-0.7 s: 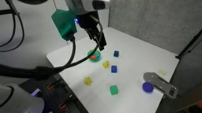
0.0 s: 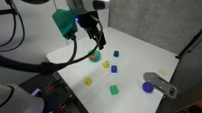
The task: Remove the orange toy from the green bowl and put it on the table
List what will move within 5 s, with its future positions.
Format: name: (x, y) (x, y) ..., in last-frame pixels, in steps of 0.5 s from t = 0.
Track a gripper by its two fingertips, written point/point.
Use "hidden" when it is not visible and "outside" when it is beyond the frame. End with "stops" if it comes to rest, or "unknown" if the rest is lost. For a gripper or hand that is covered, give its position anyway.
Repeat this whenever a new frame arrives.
gripper: (101, 50)/(92, 40) (99, 43)/(90, 35) (98, 40)/(90, 35) (98, 42)/(90, 38) (98, 46)/(92, 42) (98, 48)/(91, 44) (96, 52)/(90, 48) (95, 56)/(89, 52) (95, 57)/(89, 54) (96, 57)/(90, 54) (97, 58)/(91, 55)

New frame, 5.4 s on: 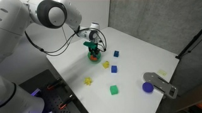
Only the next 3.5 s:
orange toy: (94, 58) (94, 58) (96, 55) (101, 53) (106, 60) (101, 69) stops
gripper: (95, 57)/(92, 55) (94, 56)/(93, 56) (96, 53)/(95, 52) (101, 50)/(100, 50) (111, 56)/(109, 55) (115, 56)/(110, 53) (114, 49)/(107, 45) (109, 45)/(102, 40)

